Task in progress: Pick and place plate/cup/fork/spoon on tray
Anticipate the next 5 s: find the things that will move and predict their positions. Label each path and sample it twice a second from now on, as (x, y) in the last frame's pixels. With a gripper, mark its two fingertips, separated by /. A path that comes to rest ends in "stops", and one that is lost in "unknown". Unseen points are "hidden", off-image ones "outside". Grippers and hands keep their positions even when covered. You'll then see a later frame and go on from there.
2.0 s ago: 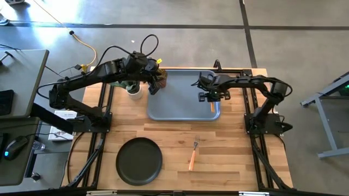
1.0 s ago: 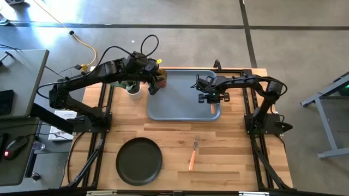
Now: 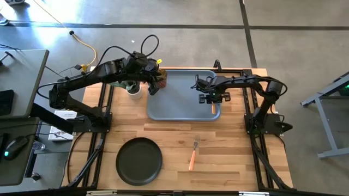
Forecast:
robot's left gripper: (161, 75)/(163, 78) (161, 75)/(163, 79) (151, 78)/(153, 82) (137, 89)/(138, 93) (133, 102)/(133, 107) (134, 111)/(133, 117) (139, 121)/(139, 128) (141, 123)/(142, 130) (135, 128)/(136, 134) (135, 133)/(135, 139) (135, 137)/(136, 142)
robot's right gripper: (211, 103)/(214, 103) (207, 99)/(210, 99) (198, 93)/(201, 91) (189, 96)/(192, 94) (194, 90)/(197, 88) (197, 85)/(200, 82) stops

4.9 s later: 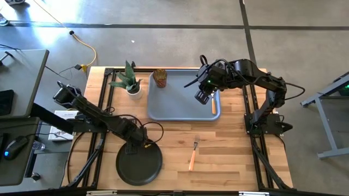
black round plate: (139, 161) (139, 161) (139, 161) (140, 163) (150, 160) (166, 148) (179, 128) (183, 105) (183, 97) stops
robot's left gripper: (136, 136)/(136, 142) (134, 137)/(135, 142) (135, 138)/(135, 143) (136, 141)/(136, 142) (140, 142)/(140, 142) (151, 136)/(151, 136) (160, 121)/(160, 121) (164, 104)/(164, 104) (165, 98)/(165, 98) (165, 101)/(165, 101) (164, 99)/(164, 99)

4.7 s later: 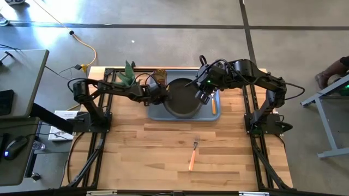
robot's left gripper: (165, 100)/(165, 100) (164, 99)/(164, 99) (163, 100)/(164, 100) (163, 101)/(164, 101) (164, 101)/(165, 100) (164, 99)/(166, 98) (164, 98)/(166, 97) (163, 91)/(165, 91) (163, 86)/(165, 87) (158, 93)/(157, 95) (155, 95)/(154, 98)
robot's right gripper: (199, 86)/(201, 82) (199, 86)/(201, 83) (199, 86)/(201, 83) (199, 86)/(201, 83) (199, 86)/(201, 83) (199, 86)/(201, 83) (199, 86)/(201, 83) (198, 89)/(200, 86) (197, 105)/(200, 102) (192, 118)/(196, 117) (188, 133)/(192, 133)

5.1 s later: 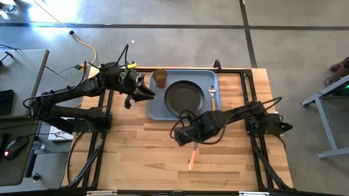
fork with orange handle: (194, 153) (194, 153) (194, 153) (194, 153) (194, 153) (194, 153) (192, 152) (191, 149) (189, 145) (190, 142) (190, 138)
robot's right gripper: (188, 134)/(192, 134) (189, 146)/(193, 146) (189, 153)/(195, 153) (190, 158)/(197, 158) (190, 162)/(196, 162) (189, 163)/(194, 164) (192, 163)/(193, 163) (189, 160)/(191, 160) (187, 156)/(188, 156) (186, 154)/(188, 154) (189, 146)/(190, 146)

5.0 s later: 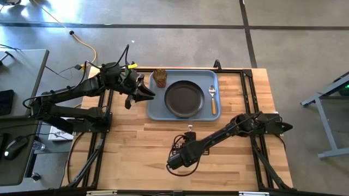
fork with orange handle: (190, 138) (188, 119) (184, 104) (185, 102) (185, 100) (206, 97) (212, 98) (210, 98) stops
robot's left gripper: (155, 95)/(154, 98) (155, 95)/(154, 98) (155, 97)/(154, 100) (155, 97)/(154, 100) (155, 96)/(154, 99) (156, 93)/(155, 96) (156, 85)/(156, 88) (156, 83)/(156, 86) stops
robot's right gripper: (189, 146)/(190, 146) (189, 130)/(190, 130) (187, 115)/(189, 114) (188, 109)/(189, 108) (189, 105)/(190, 104) (210, 103)/(211, 102) (208, 105)/(210, 104) (208, 104)/(209, 104) (207, 107)/(209, 107) stops

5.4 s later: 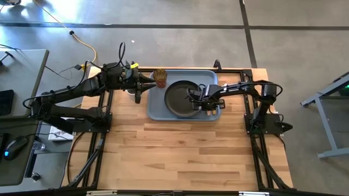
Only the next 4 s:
robot's left gripper: (156, 81)/(156, 85) (156, 81)/(156, 85) (156, 81)/(156, 85) (156, 81)/(156, 85) (156, 81)/(156, 85) (156, 81)/(156, 85) (156, 81)/(156, 85) (147, 77)/(147, 80) (130, 87)/(130, 91)
robot's right gripper: (206, 109)/(208, 109) (206, 109)/(208, 109) (206, 110)/(208, 110) (206, 110)/(208, 110) (206, 110)/(208, 110) (205, 110)/(209, 110) (206, 109)/(209, 109) (199, 100)/(203, 99) (187, 84)/(191, 83)

